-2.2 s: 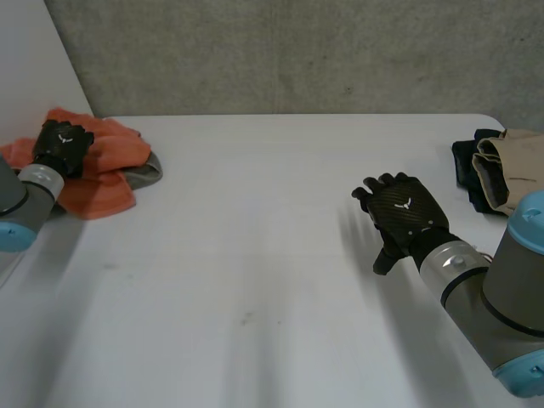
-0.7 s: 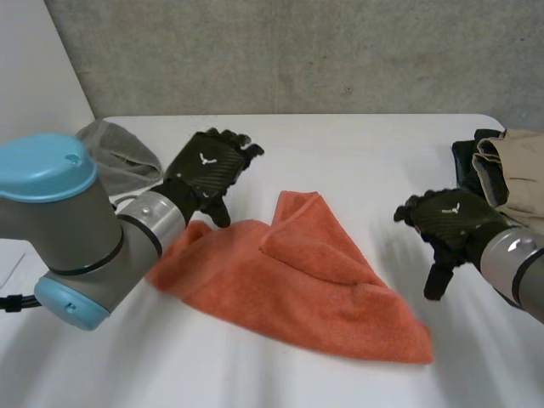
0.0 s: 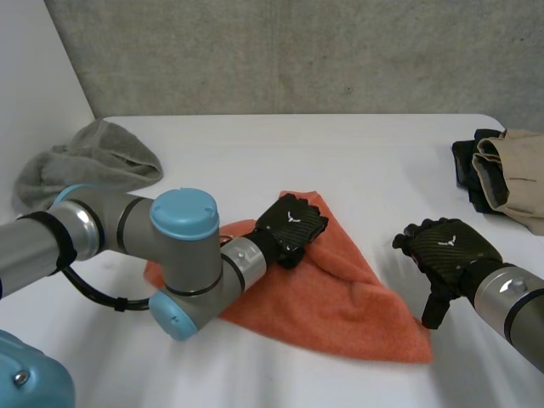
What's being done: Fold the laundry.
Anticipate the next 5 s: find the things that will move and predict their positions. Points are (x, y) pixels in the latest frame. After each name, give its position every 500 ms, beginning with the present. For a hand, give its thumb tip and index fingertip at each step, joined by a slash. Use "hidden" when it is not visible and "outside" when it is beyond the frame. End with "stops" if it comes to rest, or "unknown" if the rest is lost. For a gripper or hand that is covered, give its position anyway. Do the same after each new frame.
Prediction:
orange towel: (293, 285) (276, 204) (244, 161) (244, 196) (245, 230) (245, 258) (248, 259) (249, 259) (260, 216) (263, 88) (265, 99)
left robot hand: (298, 259)/(321, 234) (264, 110)/(284, 81) (225, 66)/(241, 36) (212, 127)/(235, 85) (199, 188)/(230, 133) (188, 251)/(221, 189) (188, 297)/(207, 250) (205, 262)/(217, 227) (211, 177)/(218, 147) outside outside
right robot hand: (428, 326)/(395, 245) (431, 269)/(420, 189) (374, 241)/(365, 170) (352, 249)/(336, 179) (329, 257)/(308, 188) (309, 261)/(280, 199) (302, 254)/(266, 211) (310, 249)/(279, 213) (342, 200)/(315, 163) (358, 70)/(341, 52) (343, 109)/(327, 93)

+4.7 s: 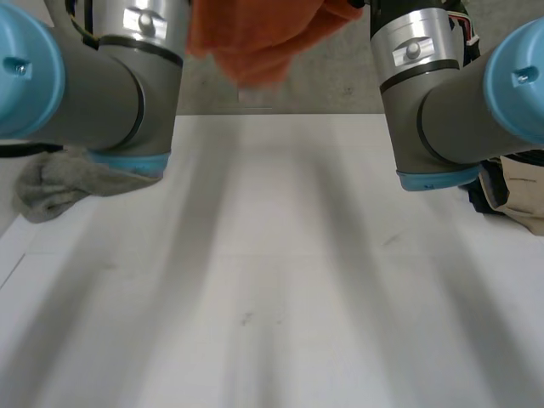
orange towel: (259, 21) (268, 151) (270, 203) (267, 204) (264, 205) (272, 209) (231, 231) (208, 231) (205, 224) (204, 220) (214, 230)
left robot hand: outside (199, 205)/(212, 153) (198, 216)/(209, 168) (197, 234)/(202, 192) (196, 252)/(196, 216) (205, 244)/(207, 227) (137, 170)/(138, 151) (133, 136)/(133, 115) (130, 123)/(131, 103) (126, 114)/(128, 95) (131, 134)/(133, 115)
right robot hand: (355, 4)/(344, 0) (335, 179)/(316, 155) (325, 241)/(302, 208) (320, 228)/(297, 192) (315, 215)/(292, 177) (317, 221)/(294, 180) (362, 260)/(332, 199) (349, 231)/(329, 196) (358, 249)/(333, 213) (361, 242)/(338, 212) (371, 225)/(354, 205)

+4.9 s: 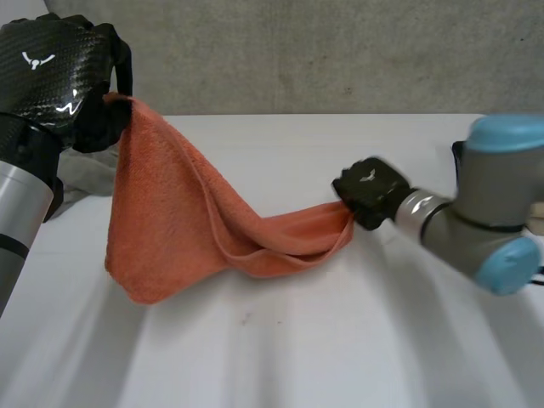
orange towel: (204, 219) (255, 272) (267, 275) (275, 277) (276, 245) (276, 213) (276, 180) (289, 242) (300, 231) (303, 228) (309, 232)
left robot hand: (123, 110)/(125, 91) (162, 228)/(167, 210) (165, 231)/(169, 213) (169, 233)/(173, 210) (159, 226)/(164, 202) (149, 218)/(155, 194) (139, 211)/(146, 185) (89, 270)/(112, 238) (139, 209)/(152, 184) (157, 205)/(170, 162) (160, 219)/(177, 155)
right robot hand: (360, 222)/(343, 202) (411, 235)/(395, 217) (438, 273)/(412, 240) (441, 309)/(411, 267) (430, 281)/(403, 245) (418, 253)/(396, 223) (407, 224)/(389, 201) (492, 252)/(470, 229) (458, 214)/(441, 191) (459, 230)/(445, 190) (465, 249)/(451, 195)

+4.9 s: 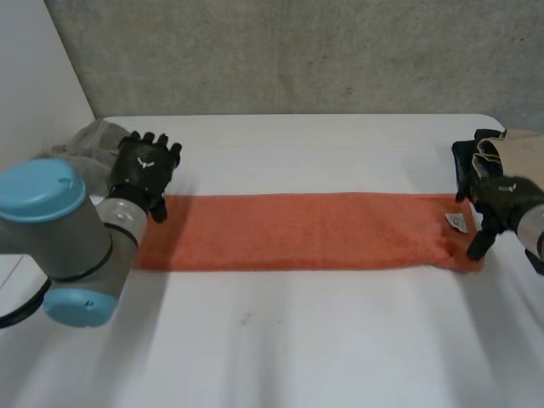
orange towel: (304, 232) (328, 233) (352, 233) (351, 236) (333, 241) (315, 243) (297, 244) (287, 246) (285, 247) stops
left robot hand: (161, 218)/(178, 155) (157, 223)/(175, 156) (154, 228)/(173, 158) (178, 237)/(199, 166) (221, 249)/(244, 180) (248, 245)/(271, 173) (251, 219)/(271, 138) (246, 254)/(260, 180) (244, 231)/(276, 150) (244, 201)/(292, 111) (242, 209)/(291, 119)
right robot hand: (473, 256)/(460, 199) (436, 222)/(416, 178) (399, 188)/(373, 157) (393, 202)/(367, 174) (407, 248)/(386, 217) (398, 263)/(380, 220) (353, 232)/(339, 164) (331, 254)/(316, 186) (319, 281)/(294, 211) (308, 288)/(278, 217) (304, 293)/(276, 229)

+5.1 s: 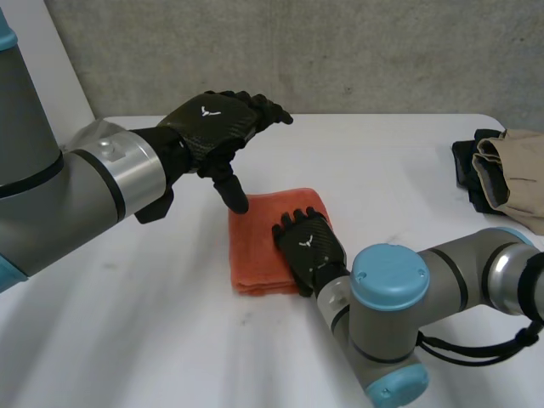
orange towel: (284, 242) (284, 242) (272, 219) (367, 194) (462, 168) (519, 154) stops
grey towel: (88, 170) (88, 170) (88, 170) (88, 170) (88, 170) (88, 170) (88, 170) (88, 170) (88, 170) (89, 167) (211, 234)
left robot hand: (242, 210)/(291, 121) (241, 215)/(289, 128) (235, 221)/(280, 136) (236, 225)/(282, 139) (238, 228)/(283, 141) (236, 226)/(280, 138) (230, 216)/(271, 125) (133, 167)/(146, 87) (90, 177)/(101, 126) (86, 169)/(95, 139) (250, 241)/(273, 177)
right robot hand: (304, 293)/(276, 230) (304, 295)/(272, 223) (286, 249)/(264, 207) outside outside outside outside (365, 207)/(343, 123) (371, 253)/(345, 174) (404, 244)/(391, 162) (444, 213)/(441, 132)

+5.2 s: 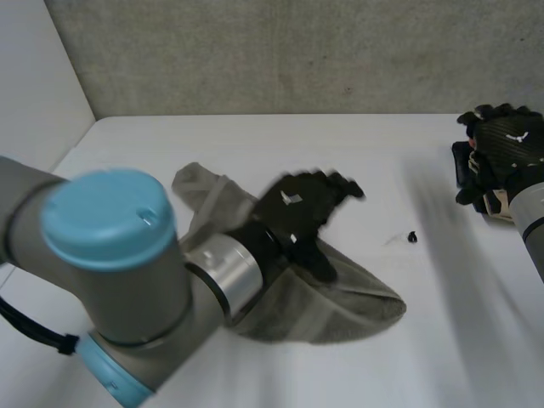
grey towel: (272, 268) (272, 270) (272, 270) (269, 266) (258, 248) (250, 255) (242, 262) (236, 268) (253, 262) (338, 231) (338, 231)
left robot hand: (332, 278)/(362, 196) (201, 223)/(229, 156) (213, 257)/(235, 212) (201, 236)/(216, 209) (180, 157)/(195, 121) (174, 191)/(189, 150) (167, 225)/(183, 179) (167, 252)/(185, 203) (182, 253)/(210, 207) (173, 252)/(206, 199) (207, 244)/(235, 190)
right robot hand: (460, 200)/(460, 120) (394, 280)/(357, 203) (373, 320)/(337, 245) (376, 312)/(344, 237) (374, 274)/(355, 200) (351, 270)/(325, 198) (329, 265)/(295, 195) (303, 269)/(269, 203) (291, 282)/(281, 227) (396, 184)/(378, 155) (408, 207)/(381, 134)

